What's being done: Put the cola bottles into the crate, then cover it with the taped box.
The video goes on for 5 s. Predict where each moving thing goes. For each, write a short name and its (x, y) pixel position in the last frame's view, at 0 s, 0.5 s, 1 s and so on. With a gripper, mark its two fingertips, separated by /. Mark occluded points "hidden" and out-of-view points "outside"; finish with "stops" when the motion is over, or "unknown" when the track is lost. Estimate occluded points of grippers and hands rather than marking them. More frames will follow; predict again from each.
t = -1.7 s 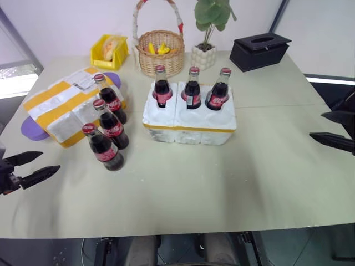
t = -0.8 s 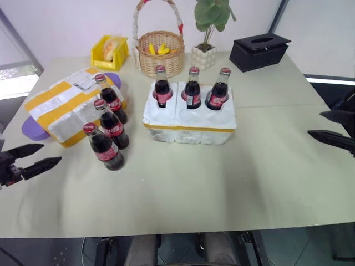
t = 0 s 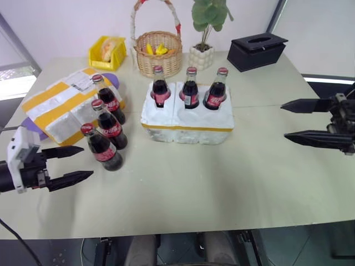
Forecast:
glass cola bottle: (104, 149) (104, 149) (104, 149) (104, 149) (104, 149) (104, 149) (103, 148) (103, 152) (118, 155) (140, 138) (148, 110)
left gripper: (84, 149)/(94, 172) (87, 150)/(99, 171) (91, 150)/(104, 169) (92, 150)/(106, 167) (95, 147)/(110, 165) (98, 145)/(113, 162) (100, 143)/(115, 159) (105, 149)/(116, 161) (120, 152)/(130, 166) (141, 138)/(152, 153) (150, 111)/(160, 127)
right gripper: (280, 108)/(283, 135) (270, 106)/(275, 135) (261, 104)/(266, 134) (252, 102)/(260, 133) (249, 105)/(257, 135) (247, 108)/(254, 137) (245, 110)/(250, 138) (243, 111)/(248, 139) (242, 113)/(246, 140) (241, 115)/(245, 142) (243, 116)/(244, 142)

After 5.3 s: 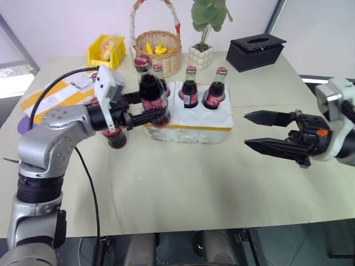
glass cola bottle: (153, 93) (156, 84) (156, 91) (156, 105) stops
glass cola bottle: (112, 125) (112, 125) (112, 125) (112, 125) (112, 125) (112, 125) (112, 125) (111, 125) (110, 126) (109, 126) (114, 132)
left gripper: (155, 94)/(166, 111) (156, 83)/(169, 97) (156, 89)/(168, 103) (154, 91)/(171, 108) (146, 90)/(164, 109) (118, 102)/(135, 123) (84, 112)/(103, 130) (77, 118)/(96, 134) (90, 117)/(107, 131) (103, 116)/(119, 128) (118, 123)/(131, 136)
right gripper: (243, 116)/(244, 141) (246, 115)/(245, 140) (250, 108)/(247, 132) (251, 106)/(246, 130) (249, 105)/(245, 129) (247, 107)/(244, 131) (245, 108)/(243, 132) (244, 109)/(243, 133) (246, 109)/(243, 132) (248, 109)/(244, 132) (249, 109)/(244, 131)

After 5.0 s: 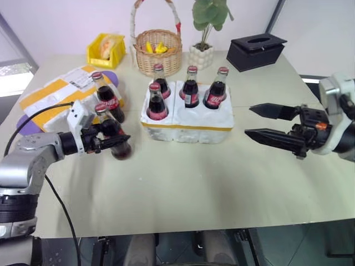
glass cola bottle: (114, 132) (140, 130) (170, 114) (182, 91) (169, 86) (155, 80) (159, 75) (177, 80) (195, 85) (193, 99) (189, 108)
left gripper: (118, 123)/(131, 136) (145, 122)/(158, 145) (176, 108)/(190, 124) (189, 85)/(202, 99) (176, 80)/(189, 97) (163, 75)/(176, 95) (166, 70)/(179, 89) (182, 74)/(196, 91) (198, 77)/(213, 92) (193, 87)/(210, 102) (190, 83)/(210, 103)
right gripper: (249, 109)/(244, 131) (246, 111)/(241, 134) (251, 115)/(244, 137) (251, 114)/(245, 136) (251, 115)/(244, 137) (251, 116)/(244, 138) (251, 116)/(243, 137) (251, 116)/(242, 137) (250, 116)/(240, 136) (254, 112)/(243, 132) (255, 108)/(244, 129)

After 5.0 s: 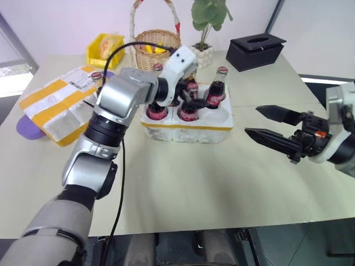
glass cola bottle: (110, 100) (110, 100) (110, 100) (110, 100) (110, 100) (110, 100) (110, 100) (111, 99) (112, 99) (120, 85) (130, 69)
left gripper: (190, 83)/(210, 103) (160, 28)/(175, 43) (104, 68)/(122, 80) (97, 58)/(118, 69) (90, 47)/(113, 57) (89, 81)/(114, 91) (97, 91)/(118, 100) (102, 94)/(123, 101) (106, 96)/(128, 103) (117, 85)/(136, 93) (131, 72)/(145, 82)
right gripper: (255, 108)/(244, 129) (263, 104)/(254, 126) (260, 103)/(251, 126) (259, 103)/(250, 127) (258, 105)/(248, 127) (258, 109)/(249, 131) stops

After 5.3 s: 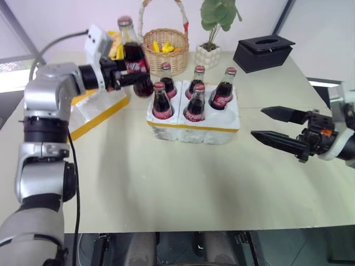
glass cola bottle: (136, 60) (177, 39) (226, 27) (228, 45) (233, 61) (250, 68) (250, 75) (242, 86) (236, 95) (227, 106) (222, 111)
left gripper: (139, 64)/(150, 75) (181, 42)/(192, 56) (231, 30)/(242, 45) (224, 48)/(241, 63) (225, 61)/(242, 78) (241, 69)/(257, 87) (242, 77)/(258, 94) (234, 86)/(249, 102) (230, 89)/(247, 105) (226, 89)/(245, 106) (184, 90)/(201, 105)
right gripper: (260, 110)/(251, 132) (261, 113)/(250, 134) (263, 114)/(251, 135) (259, 116)/(247, 137) (258, 116)/(246, 137) (255, 115)/(243, 136) (253, 116)/(240, 137) (253, 118)/(240, 139) (253, 120)/(241, 141) (255, 120)/(242, 141) (257, 118)/(245, 139)

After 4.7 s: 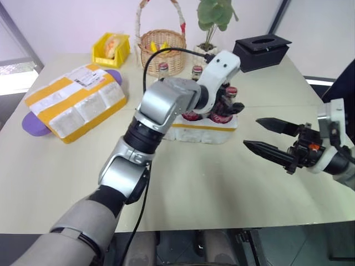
white foam box with yellow tape: (72, 105) (72, 105) (72, 105) (72, 105) (72, 105) (71, 105) (71, 102) (72, 94) (74, 81) (92, 62) (136, 56)
left gripper: (224, 89)/(245, 106) (158, 90)/(172, 105) (92, 91)/(100, 104) (32, 106)/(35, 117) (43, 122)/(47, 133) (50, 124)/(54, 134) (54, 119)/(57, 125) (54, 110)/(57, 115) (54, 96)/(57, 101) (66, 76)/(68, 82) (100, 65)/(101, 71)
right gripper: (256, 120)/(243, 141) (259, 116)/(247, 138) (262, 112)/(251, 135) (263, 110)/(253, 133) (259, 111)/(251, 133) (262, 111)/(254, 134) (268, 110)/(259, 133) (270, 108)/(260, 131) (270, 102)/(260, 127) (274, 98)/(263, 122) (284, 97)/(271, 121)

